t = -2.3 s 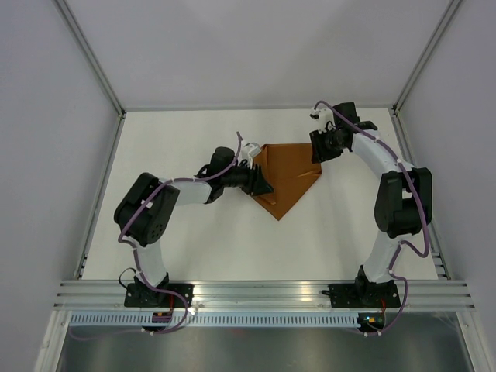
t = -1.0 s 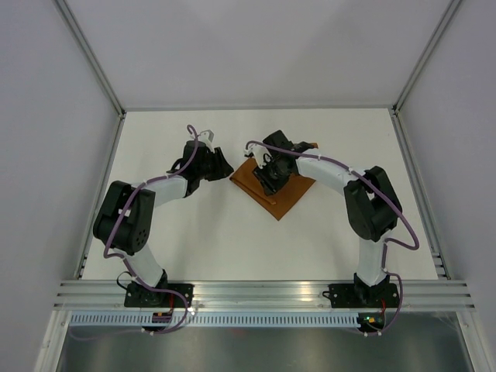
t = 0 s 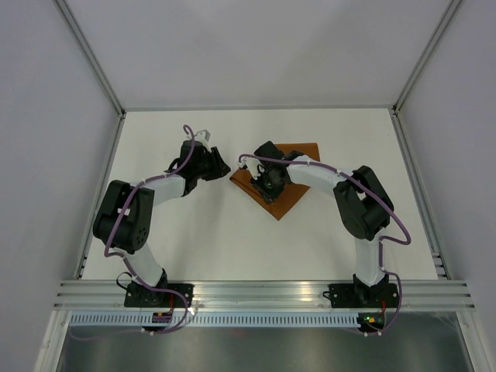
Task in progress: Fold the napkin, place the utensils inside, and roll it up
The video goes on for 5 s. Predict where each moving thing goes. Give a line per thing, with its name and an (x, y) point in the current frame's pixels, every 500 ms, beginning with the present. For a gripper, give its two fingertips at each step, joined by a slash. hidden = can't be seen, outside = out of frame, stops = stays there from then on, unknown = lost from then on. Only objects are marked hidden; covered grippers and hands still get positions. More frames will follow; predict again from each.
robot's left gripper: (222, 171)/(229, 169) (223, 173)/(230, 171) (222, 172)/(229, 170) (223, 172)/(230, 170) (223, 172)/(230, 170) (223, 172)/(230, 170) (223, 173)/(230, 171) (223, 173)/(230, 171) (224, 174)/(231, 172) (222, 172)/(228, 170) (215, 159)/(222, 156)
robot's right gripper: (266, 201)/(268, 199) (266, 203)/(269, 199) (265, 202)/(269, 197) (264, 198)/(268, 193) (264, 198)/(268, 193) (264, 199)/(268, 194) (265, 197)/(266, 196) (265, 196)/(266, 196) (265, 200)/(268, 196) (259, 197)/(266, 187) (251, 202)/(260, 190)

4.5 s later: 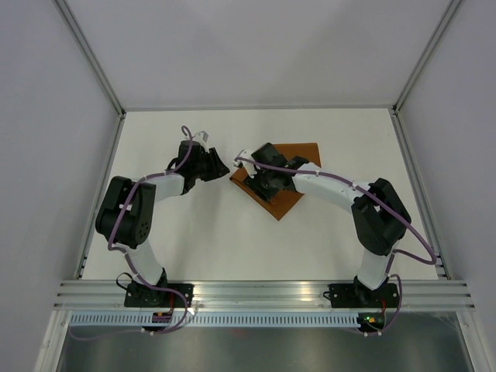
brown cloth napkin: (279, 177) (279, 177) (279, 177) (279, 177) (279, 179) (280, 181) (280, 181) (278, 180) (273, 178) (268, 177) (266, 177)
robot's left gripper: (222, 172)/(228, 170) (215, 159)/(222, 156) (212, 158)/(219, 156) (212, 158)/(219, 155) (214, 158)/(221, 155) (229, 158)/(235, 156) (237, 161)/(241, 160) (241, 165)/(245, 164) (237, 171)/(241, 169) (233, 181)/(237, 179) (230, 184)/(235, 183)
robot's right gripper: (259, 197)/(266, 187) (251, 202)/(260, 190) (252, 199)/(258, 190) (254, 199)/(259, 192) (257, 203)/(262, 196) (274, 193)/(282, 184) (319, 183)/(322, 181) (320, 191)/(322, 190) (312, 172)/(313, 171) (303, 159)/(305, 158) (296, 158)/(299, 156)

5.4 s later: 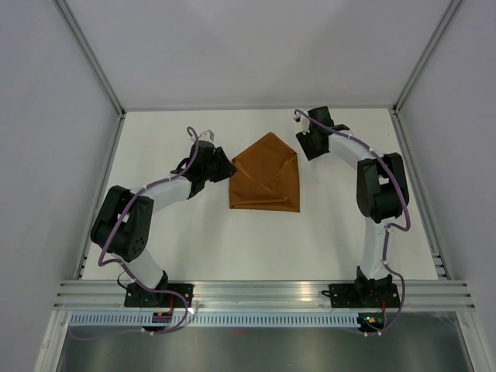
robot's left gripper: (230, 172)/(236, 170) (226, 154)/(233, 151) (222, 137)/(231, 135) (222, 136)/(230, 133) (223, 135)/(231, 133) (224, 139)/(232, 136) (229, 155)/(237, 154) (227, 161)/(233, 161) (224, 165)/(227, 166) (234, 171)/(240, 176) (266, 191)/(269, 199)
robot's right gripper: (309, 156)/(317, 152) (306, 162)/(313, 155) (275, 195)/(279, 184) (268, 211)/(271, 198) (270, 214)/(272, 201) (271, 211)/(273, 201) (271, 207)/(272, 204) (275, 203)/(276, 201) stops

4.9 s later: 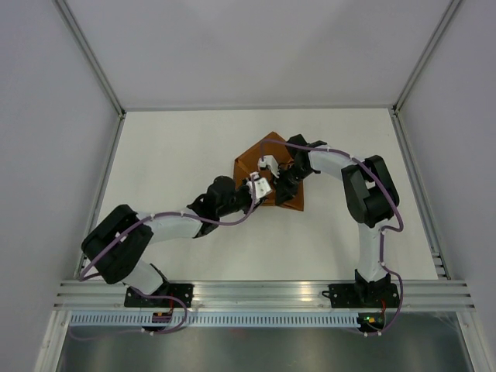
brown cloth napkin: (269, 175) (270, 177) (271, 178) (272, 180) (272, 180) (269, 184) (266, 188) (265, 191) stops
robot's left gripper: (264, 190)/(268, 197) (271, 196)/(274, 205) (271, 200)/(273, 209) (273, 205)/(275, 211) (274, 208)/(275, 211) (277, 212)/(277, 214) (275, 214)/(275, 215) (274, 217)/(274, 218) stops
robot's right gripper: (277, 204)/(277, 203) (278, 206)/(278, 205) (279, 208)/(279, 207) (279, 209)/(279, 208) (279, 210)/(280, 209) (283, 212)/(284, 208) (296, 195)/(299, 189) (298, 205)/(301, 195) (287, 219)/(289, 203) (281, 224)/(281, 205) (275, 218)/(275, 203)

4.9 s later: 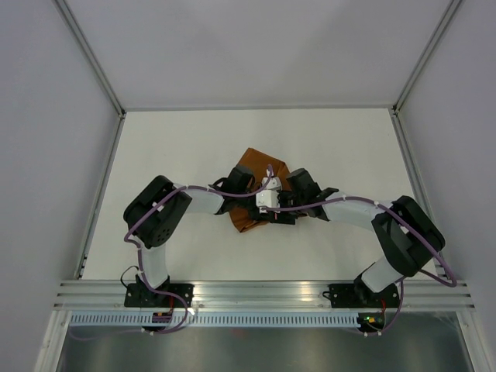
brown cloth napkin: (263, 191) (263, 192) (266, 195) (267, 199) (269, 202) (270, 202) (266, 204) stops
robot's left gripper: (275, 219)/(275, 220) (274, 218)/(274, 219) (277, 222)/(277, 223) (277, 229)/(277, 229) (279, 233)/(279, 234) (279, 233)/(279, 234) (279, 230)/(279, 232) (269, 212)/(271, 215) (235, 185)/(241, 189) (229, 197)/(235, 202) (260, 220)/(265, 230)
robot's right gripper: (275, 219)/(274, 203) (277, 217)/(276, 203) (296, 215)/(297, 200) (301, 231)/(298, 214) (292, 242)/(287, 226) (286, 235)/(283, 222) (285, 231)/(284, 229) (287, 234)/(287, 233) (284, 234)/(284, 232) stops

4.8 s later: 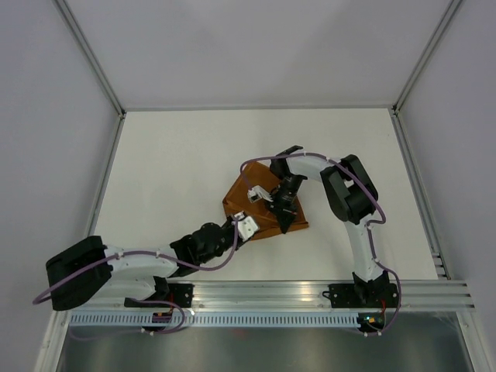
brown cloth napkin: (264, 205) (268, 205) (271, 205) (272, 205) (274, 204) (271, 205) (270, 205) (271, 205) (271, 205) (270, 204) (264, 203)
robot's left gripper: (251, 218)/(256, 225) (270, 225)/(274, 236) (275, 228)/(278, 240) (280, 232)/(281, 240) (283, 234)/(283, 236) (282, 235)/(282, 236) (279, 233)/(279, 235) (279, 232)/(280, 234) (280, 232)/(280, 234) (279, 231)/(279, 233) (277, 228)/(277, 230)
robot's right gripper: (282, 232)/(282, 231) (284, 237)/(284, 236) (286, 238)/(286, 237) (286, 237)/(286, 237) (288, 236)/(288, 236) (284, 218)/(285, 214) (300, 205)/(303, 196) (293, 230)/(292, 217) (284, 243)/(281, 230) (280, 233)/(279, 228) (278, 230)/(277, 228)

